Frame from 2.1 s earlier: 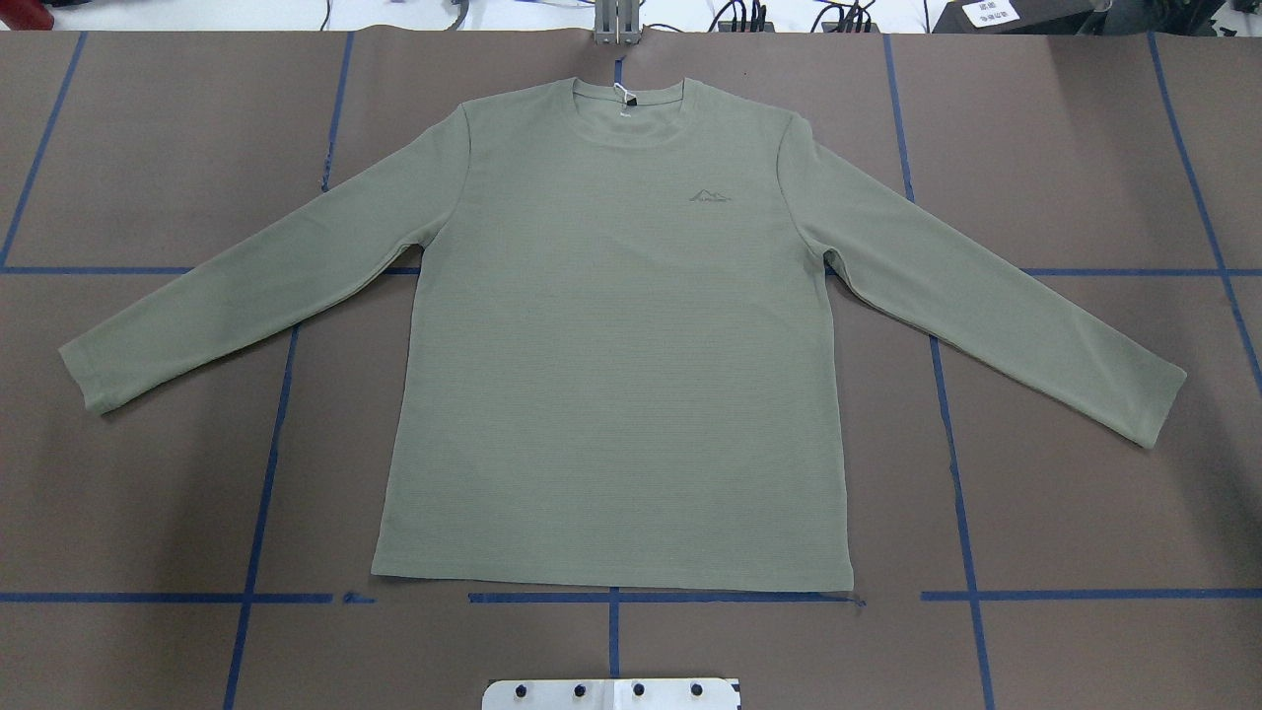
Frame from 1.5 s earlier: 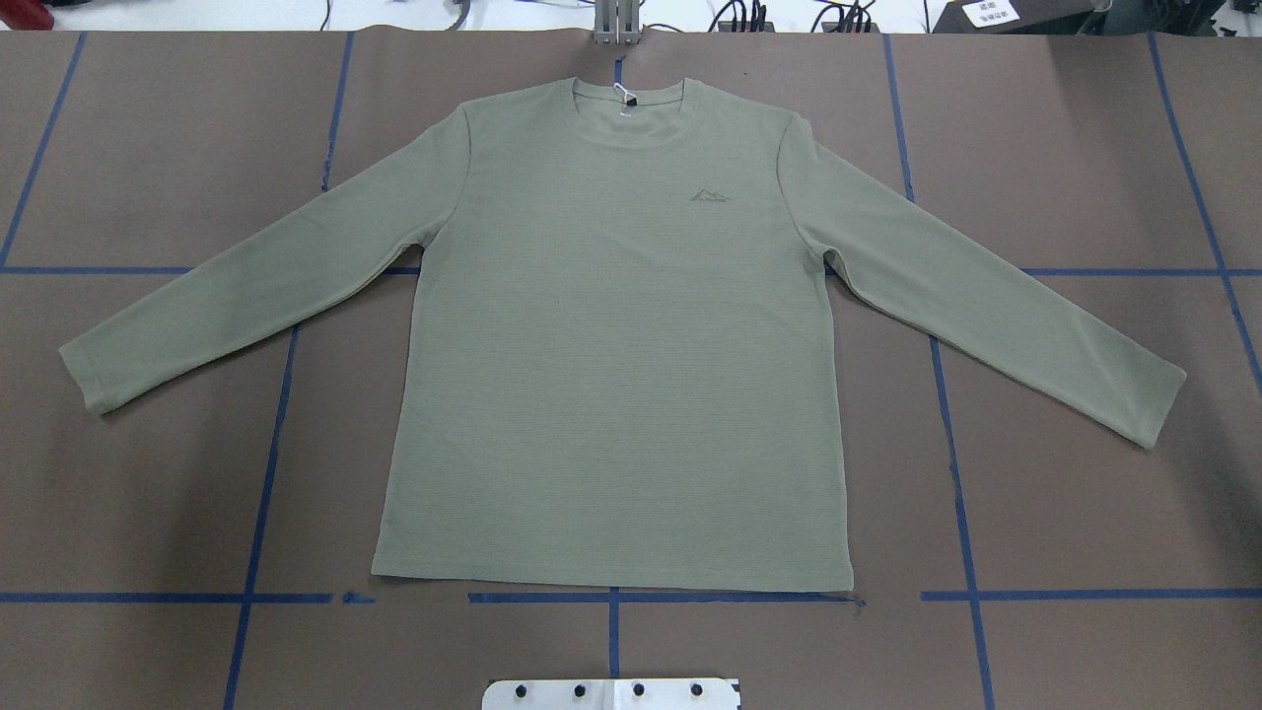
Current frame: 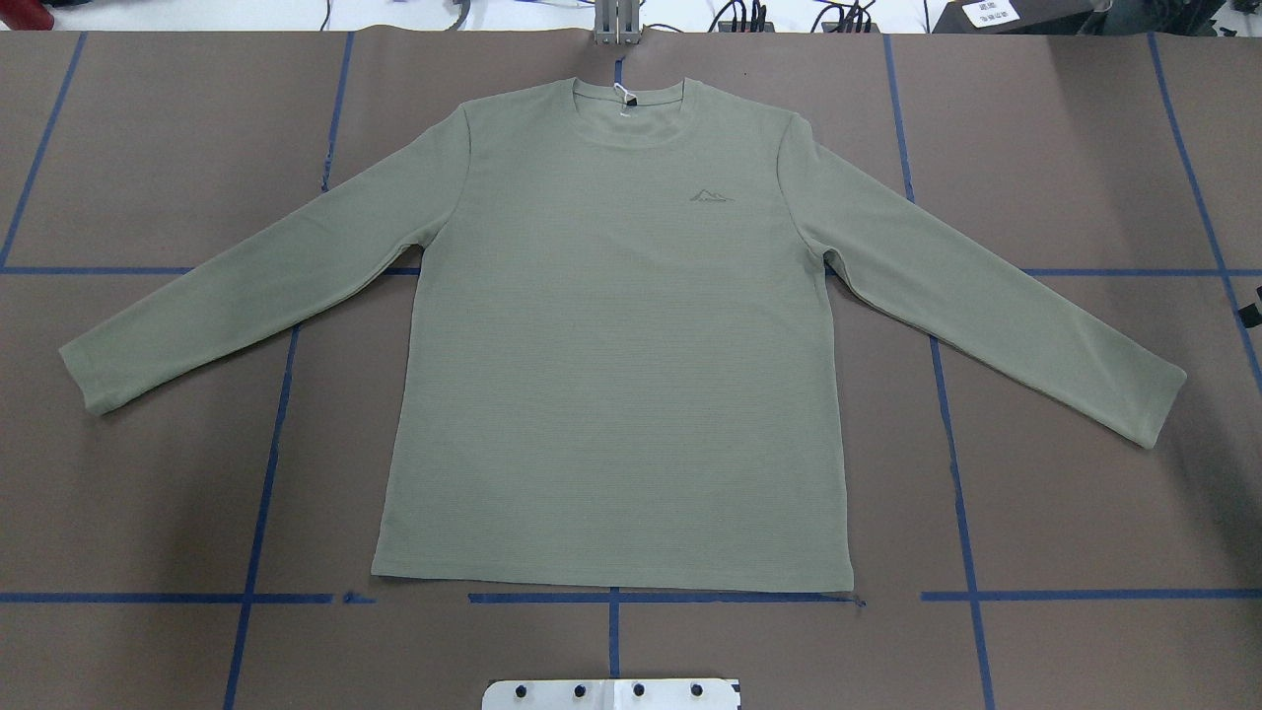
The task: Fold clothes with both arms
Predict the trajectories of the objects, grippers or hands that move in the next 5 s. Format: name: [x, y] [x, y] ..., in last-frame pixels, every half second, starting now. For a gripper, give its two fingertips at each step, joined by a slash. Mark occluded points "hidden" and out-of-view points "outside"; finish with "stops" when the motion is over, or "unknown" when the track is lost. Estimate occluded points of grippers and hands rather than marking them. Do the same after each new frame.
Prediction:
olive green long-sleeve shirt: [619, 331] [619, 331] [619, 331] [619, 331] [619, 331] [619, 331] [610, 327] [588, 328] [576, 334] stops
robot's right gripper: [1246, 322]/outside [1190, 339]/[1251, 341] [1142, 362]/[1196, 364] [1156, 379]/[1203, 382] [1171, 383]/[1180, 383] [1162, 356]/[1164, 356] [1072, 270]/[1074, 270] [810, 192]/[811, 193] [539, 180]/[541, 182] [442, 214]/[444, 215] [381, 202]/[429, 227]

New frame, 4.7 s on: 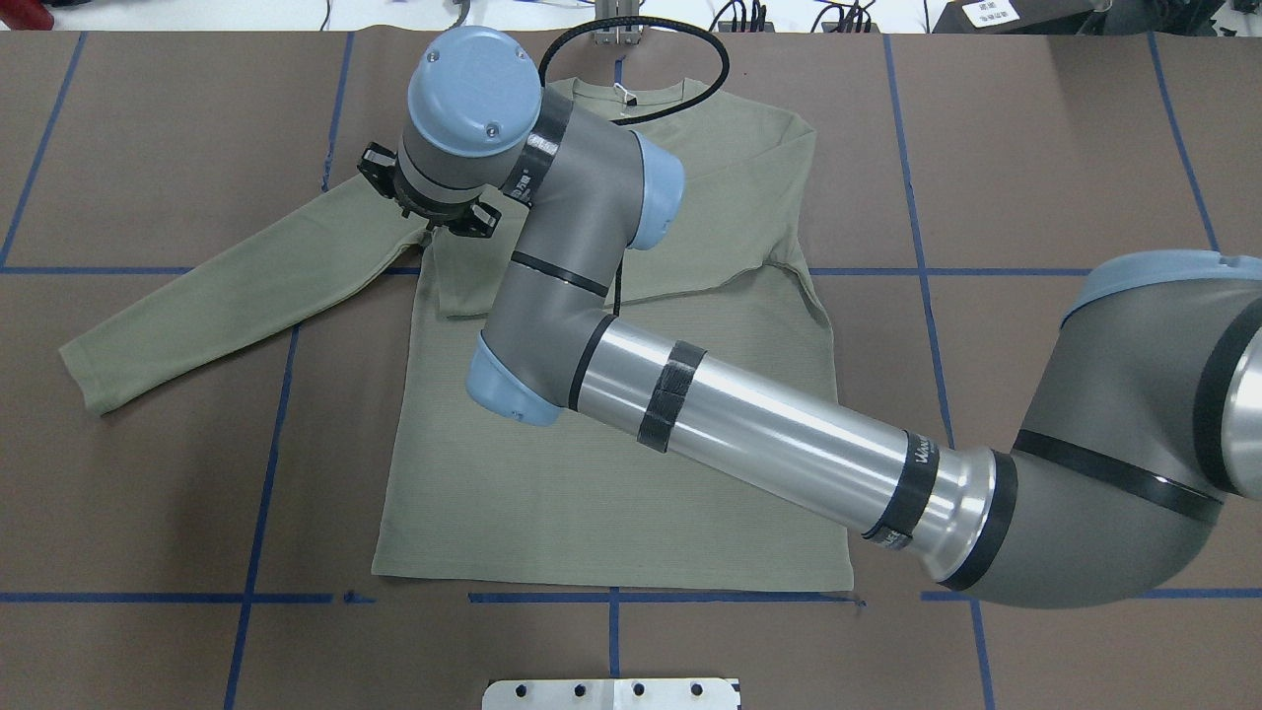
olive green long-sleeve shirt: [574, 335] [574, 335] [574, 335] [574, 335] [574, 335] [574, 335] [574, 335] [574, 335] [575, 335] [583, 334] [604, 337]
robot's left gripper: outside outside outside outside/[40, 245] [22, 303]/[80, 301] [47, 327]/[95, 327] [58, 347]/[101, 348] [63, 353]/[101, 354] [98, 342]/[100, 342] [157, 302]/[159, 302] [416, 230]/[417, 230]
robot's right gripper: [413, 211]/[428, 219] [362, 190]/[435, 230] [456, 196]/[530, 241] [701, 193]/[772, 225] [795, 214]/[865, 239] [801, 217]/[872, 241] [799, 215]/[870, 240] [798, 214]/[869, 239] [801, 217]/[872, 242] [824, 224]/[894, 247] [909, 226]/[980, 244]

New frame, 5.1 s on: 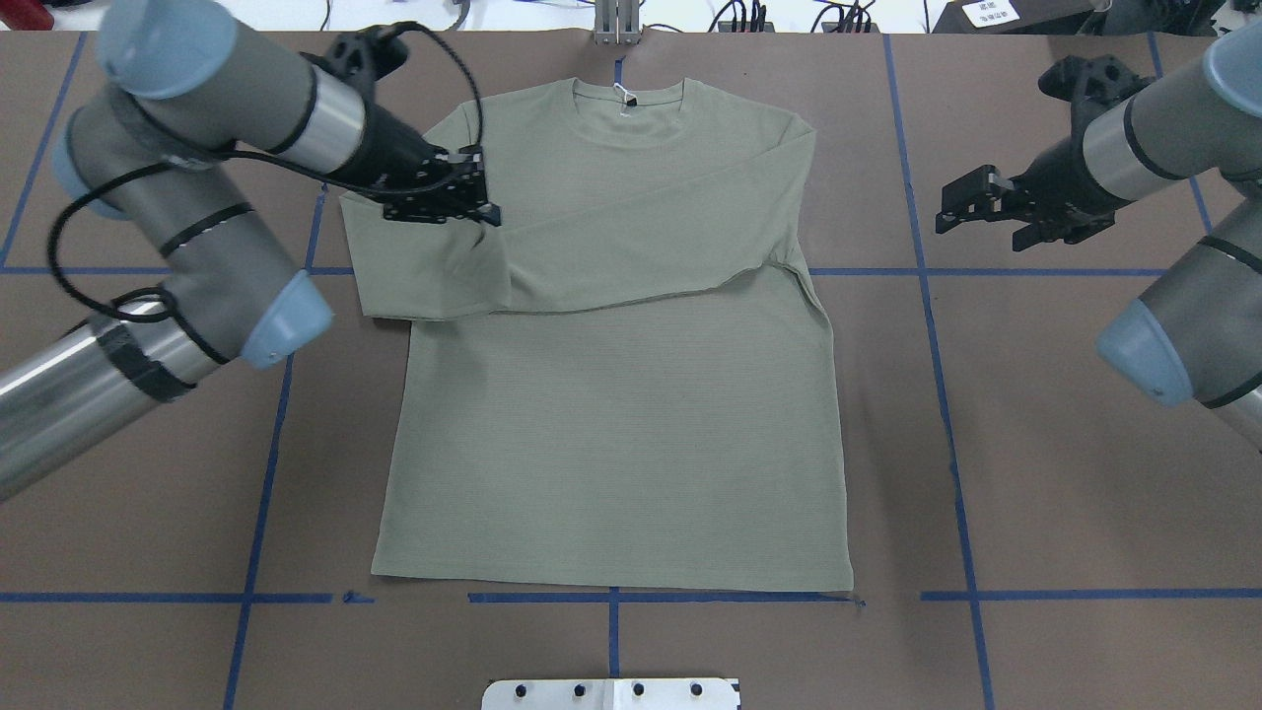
robot's left gripper: [492, 219]/[494, 219] [718, 209]/[720, 208] [804, 241]/[806, 240] [797, 253]/[840, 236] [698, 299]/[750, 279] [561, 334]/[615, 319] [500, 354]/[561, 333] stops
robot's right gripper: [936, 227]/[1006, 244] [994, 239]/[1062, 254] [1006, 241]/[1074, 257] [1005, 240]/[1073, 256] [973, 261]/[1041, 285] [834, 381]/[902, 415] [779, 510]/[846, 550] [799, 547]/[858, 591] [809, 552]/[863, 592] [816, 556]/[860, 588] [834, 575]/[839, 579]

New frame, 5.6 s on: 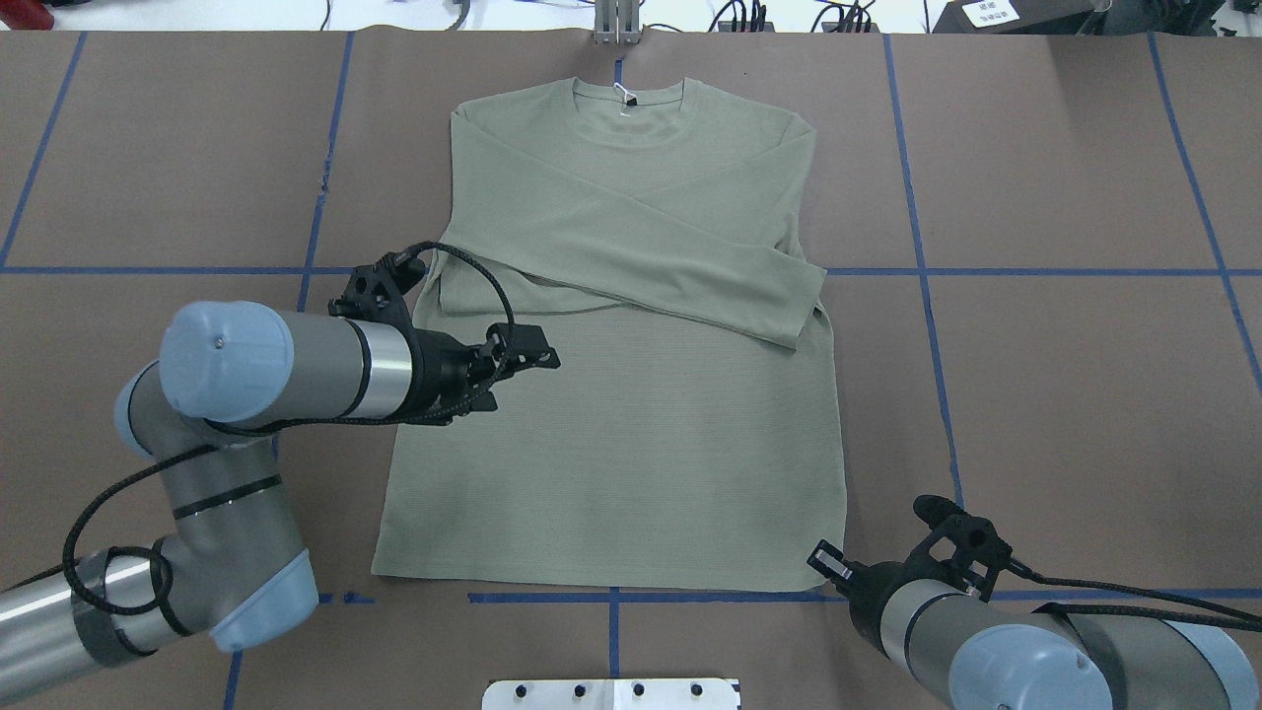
olive green long-sleeve shirt: [621, 345] [621, 345] [621, 345] [621, 345] [621, 345] [621, 349] [622, 392] [625, 375] [621, 304] [619, 277] [619, 259]
robot's left gripper: [497, 393]/[554, 355] [407, 503]/[476, 471] [356, 541]/[419, 514] [352, 571]/[409, 549] [384, 567]/[388, 565] [389, 591]/[391, 590] [393, 654]/[395, 653] [411, 543]/[413, 542] [401, 328]/[403, 327] [393, 207]/[395, 206] [411, 168]/[413, 168]
robot's right gripper: [829, 567]/[831, 569] [827, 562]/[829, 564] [823, 563]/[825, 564] [822, 562]/[824, 564] [823, 559]/[824, 561] [828, 570]/[830, 572] [849, 624]/[851, 626] [864, 524]/[866, 526] [824, 341]/[826, 343] [831, 203]/[833, 204] [811, 166]/[813, 167]

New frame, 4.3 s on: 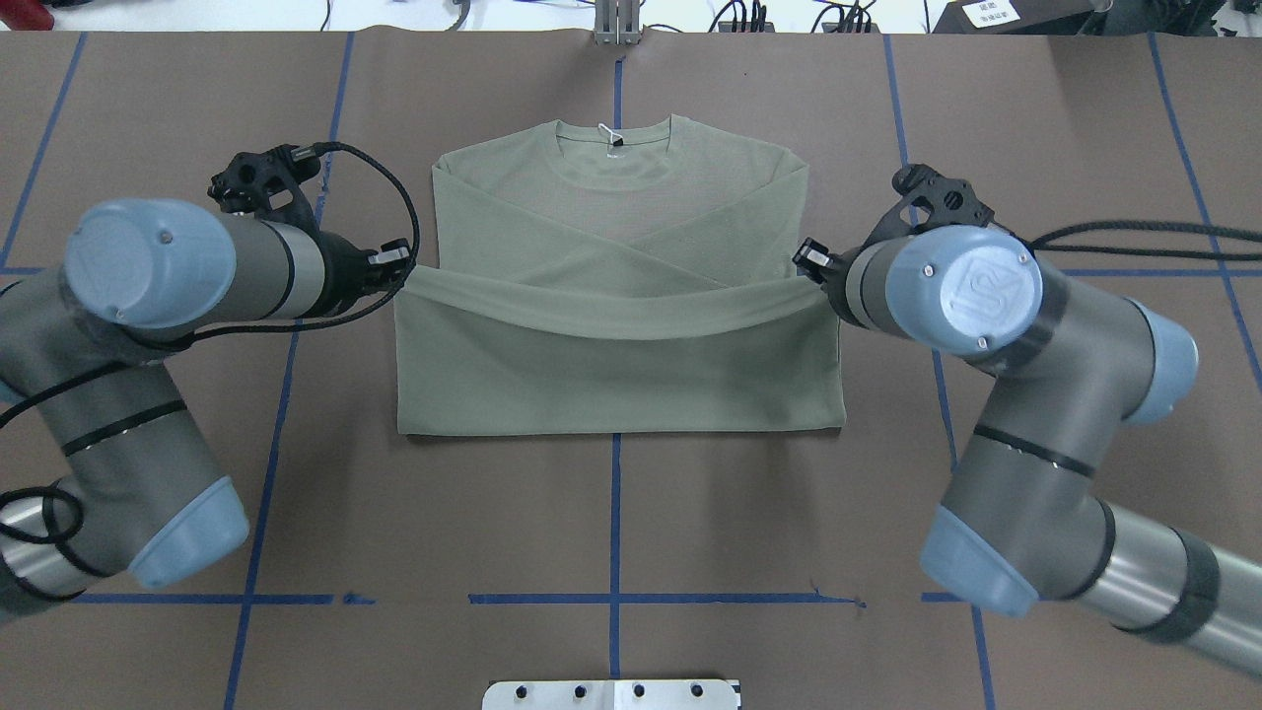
olive green long-sleeve shirt: [619, 284] [619, 266] [619, 253] [619, 250] [619, 250] [619, 250] [619, 250] [619, 251] [619, 253] [629, 264] [705, 353]
robot's left gripper: [393, 242]/[395, 241] [402, 181]/[404, 180] [415, 162]/[417, 161] [411, 164]/[414, 162] [398, 160]/[435, 143] [396, 167]/[433, 149] [394, 170]/[431, 151] [396, 168]/[433, 150] [397, 166]/[434, 148] [406, 165]/[443, 147] [443, 197]/[480, 179]
robot's right gripper: [834, 247]/[837, 248] [818, 172]/[820, 173] [809, 161]/[811, 163] [808, 152]/[812, 154] [786, 146]/[811, 165] [818, 261]/[850, 290] [810, 318]/[844, 352] [810, 332]/[843, 364] [823, 347]/[827, 351] [851, 367]/[852, 369] [892, 535]/[894, 536]

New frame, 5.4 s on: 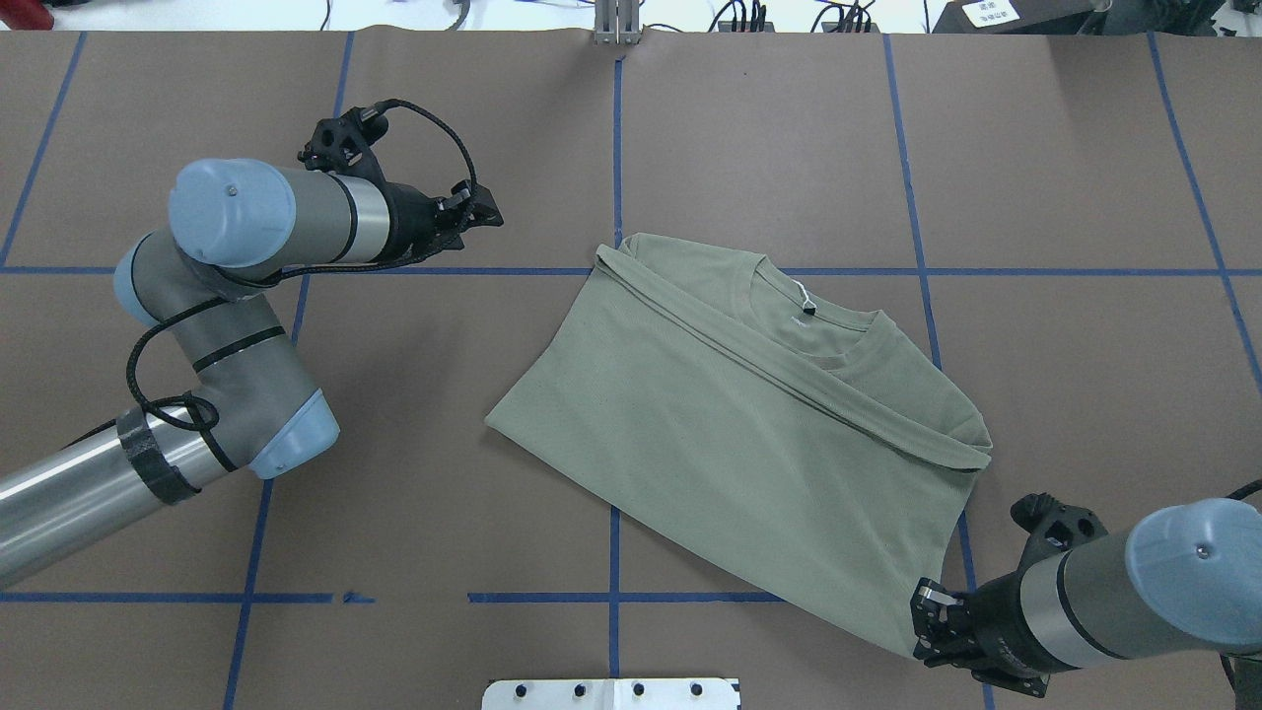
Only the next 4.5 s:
olive green long-sleeve shirt: [759, 436] [759, 436] [759, 436] [759, 436] [758, 435] [749, 426] [739, 417] [674, 368] [614, 307] [606, 291]
robot's left gripper: [463, 242]/[500, 220] [485, 364]/[524, 335] [479, 421]/[521, 393] [495, 436]/[532, 412] [491, 427]/[523, 406] [501, 413]/[507, 409] [491, 379]/[492, 378] [444, 225]/[446, 224] [469, 111]/[471, 110] [484, 85]/[487, 84]
robot's right gripper: [920, 649]/[923, 651] [903, 610]/[946, 644] [881, 392]/[943, 445] [878, 326]/[935, 377] [877, 319]/[935, 370] [876, 318]/[933, 369] [874, 317]/[931, 369] [872, 317]/[929, 369] [869, 313]/[926, 365] [838, 310]/[895, 361]

